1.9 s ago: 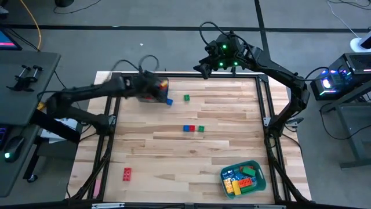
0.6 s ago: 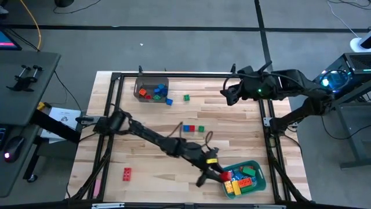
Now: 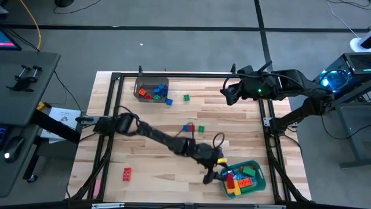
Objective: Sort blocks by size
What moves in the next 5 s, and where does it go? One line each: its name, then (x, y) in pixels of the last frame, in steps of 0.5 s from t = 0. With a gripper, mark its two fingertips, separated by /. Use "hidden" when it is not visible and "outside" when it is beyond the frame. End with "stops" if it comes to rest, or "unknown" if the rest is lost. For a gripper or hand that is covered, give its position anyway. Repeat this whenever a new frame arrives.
large red brick: (127, 174) (127, 174) (127, 174) hidden hidden hidden (148, 167) (152, 166) (155, 165) (172, 166) (210, 170)
robot's left gripper: (230, 169)/(227, 180) (186, 146)/(184, 157) (131, 158)/(140, 161) (121, 171)/(131, 174) (128, 175)/(135, 177) (159, 144)/(159, 144) (144, 163)/(145, 168) (148, 161)/(149, 173) (146, 161)/(148, 171) (167, 153)/(168, 157) (216, 153)/(215, 157)
robot's right gripper: (220, 91)/(228, 87) (221, 91)/(228, 86) (221, 92)/(228, 86) (221, 92)/(228, 86) (221, 93)/(228, 86) (221, 93)/(228, 86) (222, 94)/(230, 87) (223, 95)/(230, 88) (223, 95)/(230, 88) (223, 92)/(231, 86) (226, 87)/(235, 83)

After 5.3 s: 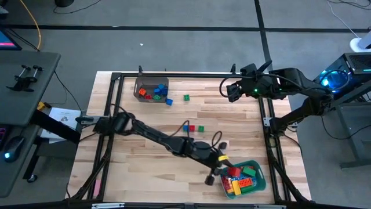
robot's left gripper: (235, 169)/(234, 174) (237, 171)/(234, 181) (209, 140)/(206, 150) (184, 125)/(182, 132) (177, 113)/(174, 119) (169, 105)/(166, 111) (169, 105)/(166, 111) (169, 106)/(166, 111) (136, 92)/(125, 100) (133, 88)/(122, 97) (134, 89)/(124, 97)
robot's right gripper: (227, 87)/(236, 83) (227, 86)/(236, 83) (227, 85)/(236, 82) (225, 83)/(235, 81) (203, 116)/(207, 107) (203, 132)/(205, 124) (202, 131)/(203, 122) (199, 134)/(200, 126) (186, 117)/(188, 112) (154, 94)/(157, 91) (155, 83)/(163, 73)

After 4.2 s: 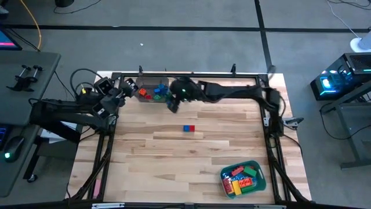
small red block: (192, 128) (192, 128) (192, 128) (192, 128) hidden hidden (169, 87) (167, 90) (165, 93) (162, 97) (162, 97)
robot's left gripper: (131, 89)/(120, 98) (133, 88)/(122, 97) (135, 89)/(124, 97) (139, 91)/(129, 98) (141, 92)/(131, 99) (141, 92)/(131, 99) (141, 91)/(131, 98) (141, 88)/(131, 96) (142, 87)/(133, 94) (147, 89)/(138, 96) (147, 89)/(138, 96)
robot's right gripper: (167, 98)/(169, 93) (152, 93)/(157, 88) (170, 83)/(177, 73) (189, 138)/(188, 125) (191, 135)/(192, 122) (190, 128)/(190, 124) (168, 88)/(170, 84) (155, 84)/(158, 81) (160, 83)/(166, 76) (168, 105)/(171, 95) (166, 105)/(171, 96)

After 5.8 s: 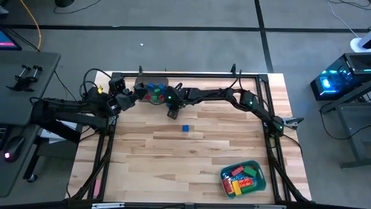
small blue block: (169, 105) (166, 108) (166, 108) hidden hidden hidden (158, 87) (159, 92) stops
robot's right gripper: (172, 109)/(173, 105) (169, 97)/(169, 96) (165, 110)/(168, 105) (163, 110)/(169, 103) (165, 112)/(170, 107) (160, 100)/(163, 96) (157, 86)/(161, 83) (161, 90)/(167, 84) (182, 93)/(191, 90) (182, 98)/(191, 95) (185, 99)/(189, 97)

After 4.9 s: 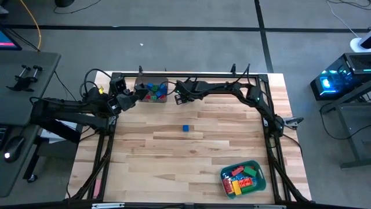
robot's left gripper: (148, 90)/(139, 96) (148, 90)/(139, 95) (148, 90)/(139, 95) (148, 90)/(139, 95) (148, 92)/(139, 98) (147, 97)/(137, 102) (135, 93)/(124, 99) (143, 90)/(132, 95) stops
robot's right gripper: (184, 99)/(190, 98) (168, 88)/(172, 86) (156, 91)/(162, 89) (162, 101)/(170, 92) (178, 130)/(187, 120) (196, 119)/(206, 110) (207, 114)/(219, 116) (181, 128)/(193, 125) (179, 129)/(192, 126) (181, 130)/(193, 127) (176, 121)/(181, 119)

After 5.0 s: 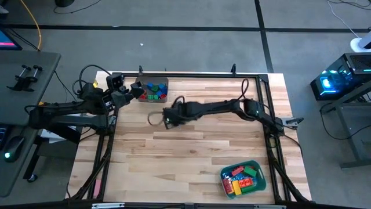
robot's left gripper: (144, 91)/(134, 95) (141, 89)/(131, 93) (141, 89)/(130, 93) (149, 98)/(140, 103) (152, 100)/(150, 104) (153, 102)/(153, 102) (156, 111)/(156, 111) (152, 123)/(153, 123) (149, 115)/(149, 115) (145, 113)/(145, 113) (145, 114)/(145, 114)
robot's right gripper: (176, 121)/(181, 119) (158, 84)/(163, 84) (151, 80)/(160, 79) (187, 84)/(196, 76) (234, 111)/(235, 111) (232, 116)/(232, 116) (232, 116)/(232, 116) (228, 122)/(228, 122) (228, 122)/(228, 122) (229, 125)/(229, 125) (234, 121)/(234, 121)

